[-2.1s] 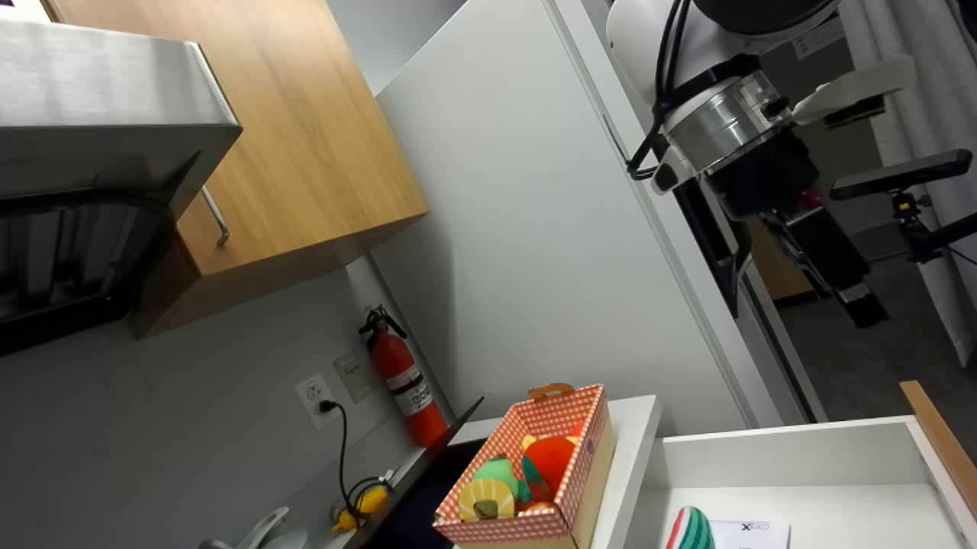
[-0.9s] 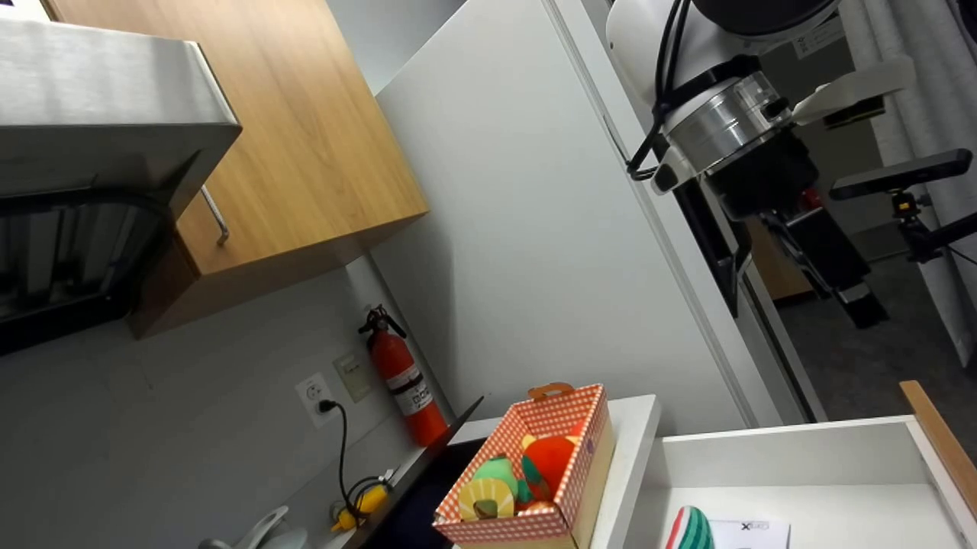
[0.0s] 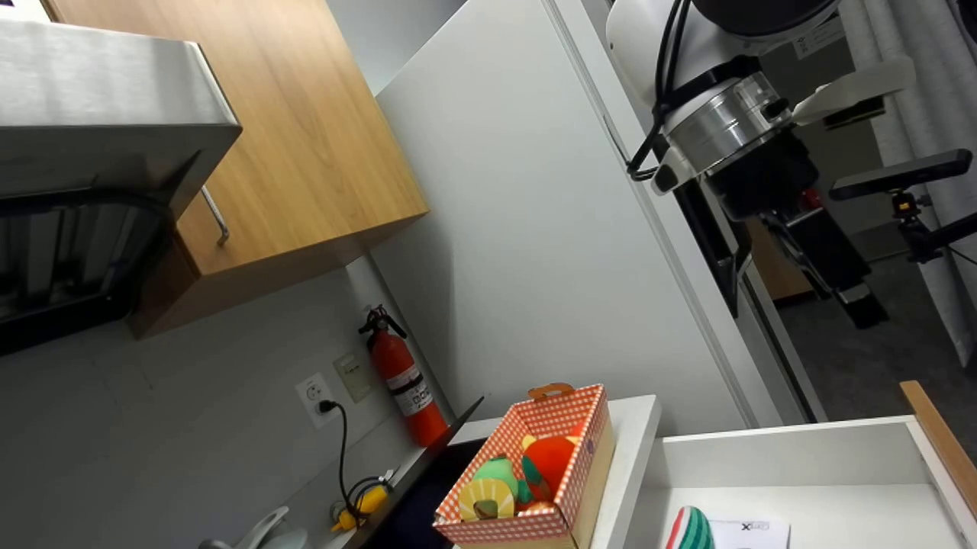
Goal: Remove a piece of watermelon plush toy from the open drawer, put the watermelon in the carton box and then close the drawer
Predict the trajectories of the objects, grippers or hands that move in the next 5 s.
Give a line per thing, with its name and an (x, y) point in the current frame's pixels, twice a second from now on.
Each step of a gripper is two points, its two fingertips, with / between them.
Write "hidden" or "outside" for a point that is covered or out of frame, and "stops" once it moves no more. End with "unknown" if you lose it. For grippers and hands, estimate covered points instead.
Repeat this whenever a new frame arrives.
gripper: (833, 293)/(869, 320) (838, 303)/(876, 333) (818, 342)/(853, 380) (796, 385)/(823, 431) (747, 409)/(761, 456) (722, 433)/(730, 481) (703, 456)/(707, 499) (697, 490)/(698, 506) (687, 510)/(687, 510) (665, 502)/(665, 502) (671, 518)/(671, 518)

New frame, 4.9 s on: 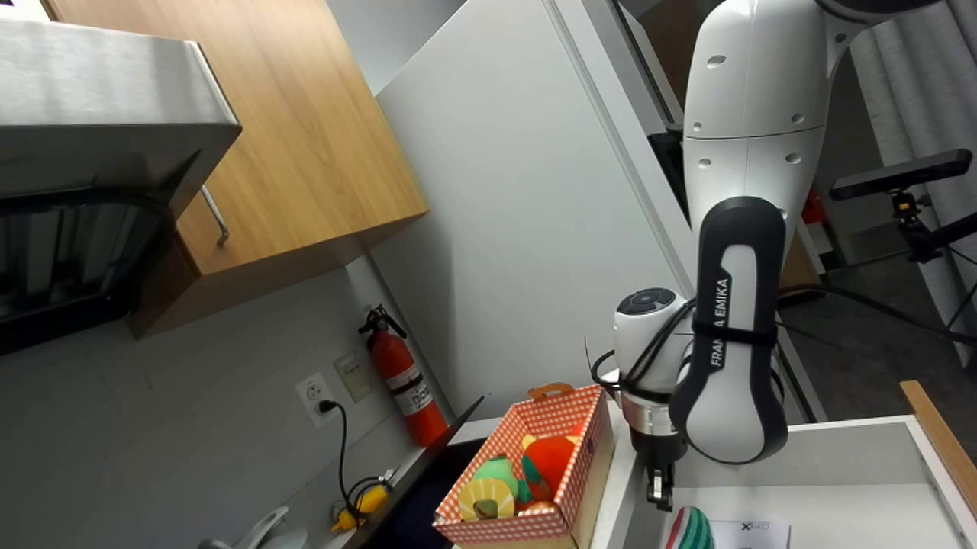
watermelon slice plush toy: (688, 540) (694, 543) (719, 543) (736, 543) stops
white paper leaflet: (743, 540) (748, 543) (768, 545) (782, 546) (778, 545) stops
gripper: (666, 507)/(666, 508) (680, 533)/(680, 533) (702, 532)/(702, 533) (731, 535)/(731, 535) (757, 537)/(757, 538) (762, 525)/(762, 525) (747, 507)/(747, 507) (739, 500)/(739, 501) (727, 488)/(727, 502) (720, 475)/(719, 520) (740, 487)/(756, 545)

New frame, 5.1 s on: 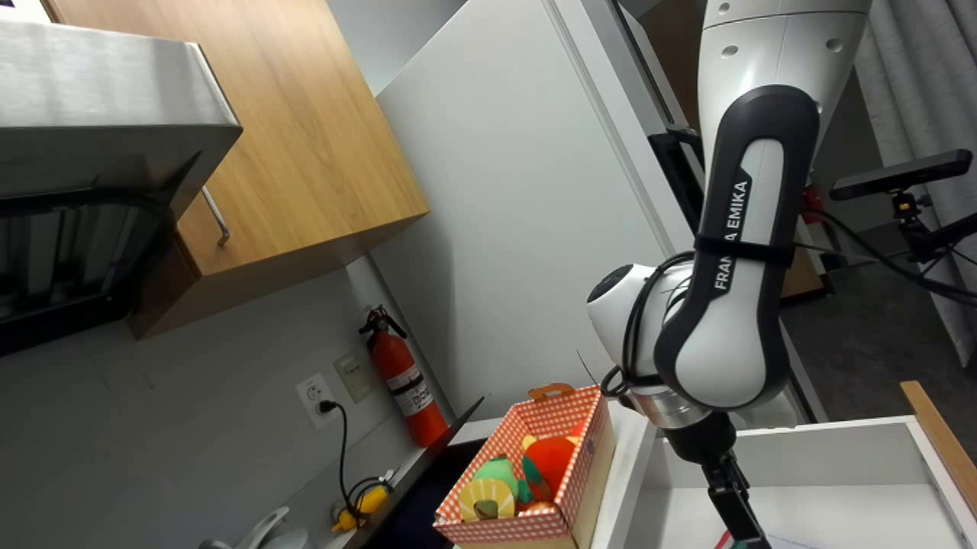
watermelon slice plush toy: (739, 543) (739, 543) (739, 543) (739, 543) (739, 543) (739, 546) (736, 546) (726, 536) (711, 507) (690, 470) (647, 441)
gripper: (742, 488)/(762, 546) (726, 483)/(757, 535) (719, 502)/outside (722, 517)/outside (729, 526)/outside (735, 542)/outside outside (733, 532)/(738, 540) (718, 498)/(723, 505) (703, 453)/(708, 461) (661, 414)/(664, 421)

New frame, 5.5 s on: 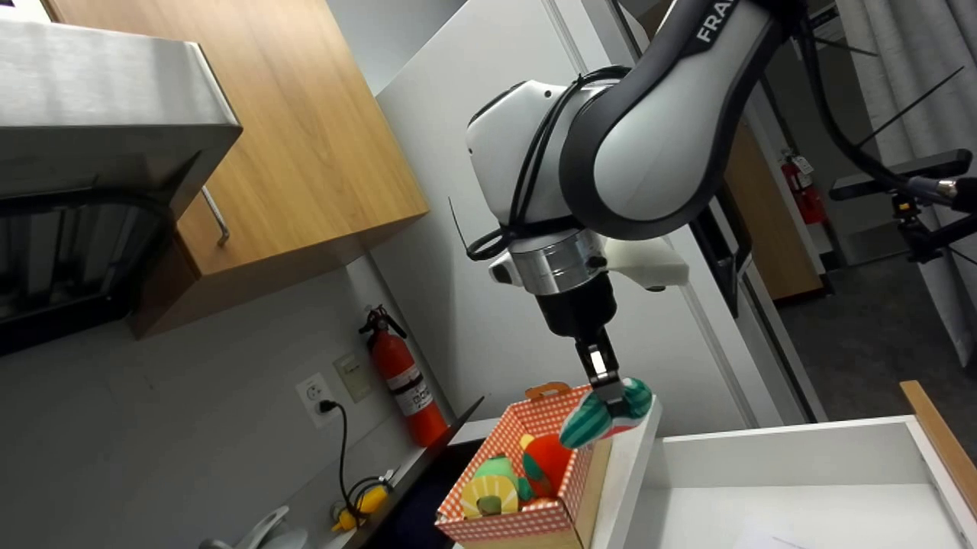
watermelon slice plush toy: (606, 413) (563, 406) (550, 403) (549, 405) (549, 410) (545, 418) (548, 436) stops
gripper: (616, 401)/(618, 409) (570, 397)/(572, 406) (557, 393)/(558, 402) (557, 400)/(558, 409) (557, 402)/(558, 410) (553, 397)/(554, 425) (550, 382)/(551, 438) (550, 375)/(551, 431) (574, 368)/(575, 427) (627, 371)/(631, 431) (699, 383)/(709, 447)

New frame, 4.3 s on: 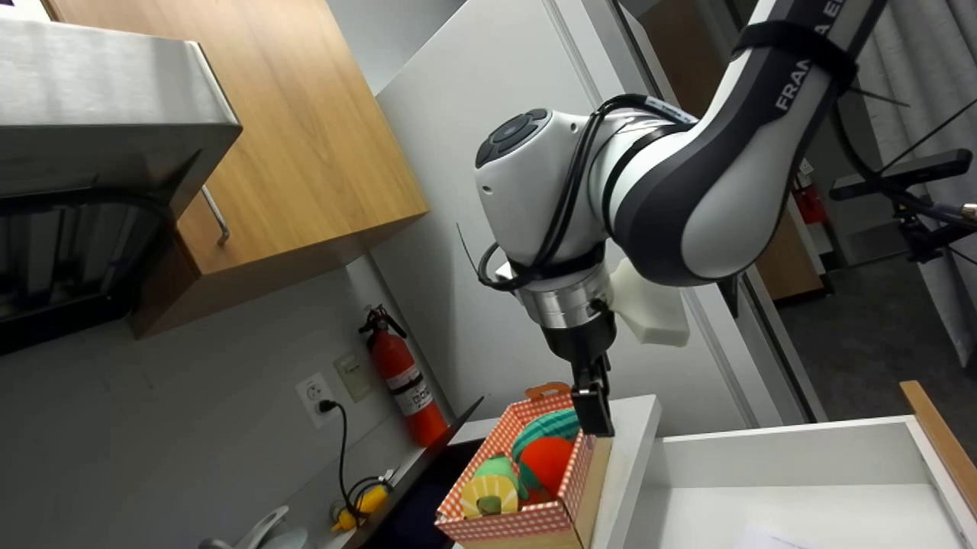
gripper: (601, 371)/(604, 430) (663, 375)/(670, 437) (739, 392)/(752, 459) (790, 407)/(805, 463) (845, 436)/(850, 452) (902, 455)/(903, 456) (925, 460)/(925, 461) (932, 462)/(932, 463) (964, 467)/(964, 468) outside outside

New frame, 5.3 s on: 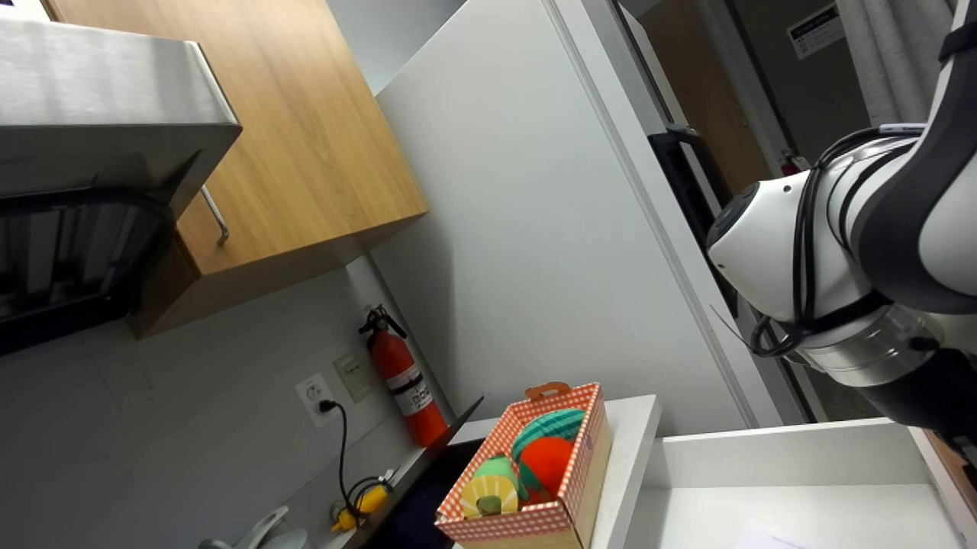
white drawer with wooden front: (803, 496) (796, 496) (765, 496) (735, 497) (724, 497) stops
white paper leaflet: (768, 544) (765, 544) (742, 543) (718, 543) (708, 543) stops
gripper: outside outside (967, 512)/(967, 512) (912, 506)/(912, 506) (853, 494)/(853, 495) (837, 496)/(837, 496) (832, 488)/(832, 489) (871, 476)/(871, 477) (928, 489)/(928, 490) (949, 505)/(949, 506) (909, 508)/(909, 509)

